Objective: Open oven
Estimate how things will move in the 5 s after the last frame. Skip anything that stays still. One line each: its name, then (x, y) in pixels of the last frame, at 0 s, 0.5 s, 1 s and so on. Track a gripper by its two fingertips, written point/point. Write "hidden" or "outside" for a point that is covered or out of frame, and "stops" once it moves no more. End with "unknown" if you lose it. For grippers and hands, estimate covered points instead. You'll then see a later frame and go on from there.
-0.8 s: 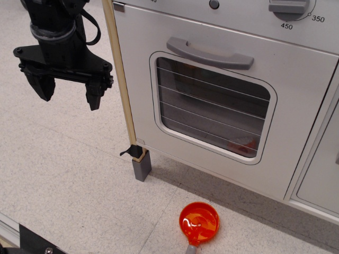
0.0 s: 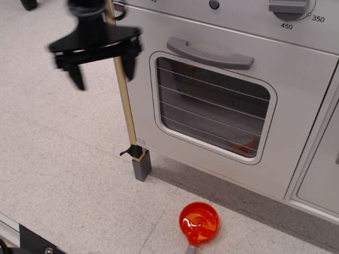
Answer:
white oven door with window: (218, 98) (218, 98) (218, 98) (216, 101) (208, 116) (208, 117) (214, 108) (214, 109) (209, 115) (185, 135) (141, 151)
black robot gripper: (82, 89)/(130, 80) (140, 72)/(173, 50) (169, 71)/(198, 44) (169, 79)/(196, 54) (153, 93)/(184, 65) (158, 89)/(195, 64) (191, 66)/(225, 39) (208, 76)/(238, 46) (209, 94)/(239, 60) (164, 115)/(205, 85) (100, 120)/(147, 107)

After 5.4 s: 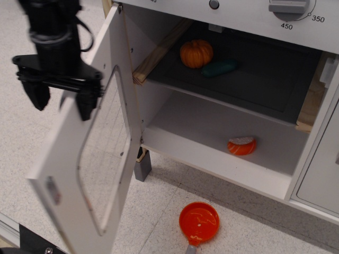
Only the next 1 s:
white oven door with window: (94, 155) (82, 152) (83, 152)
black robot gripper: (40, 110)/(85, 120) (24, 93)/(69, 102) (68, 79)/(121, 83)

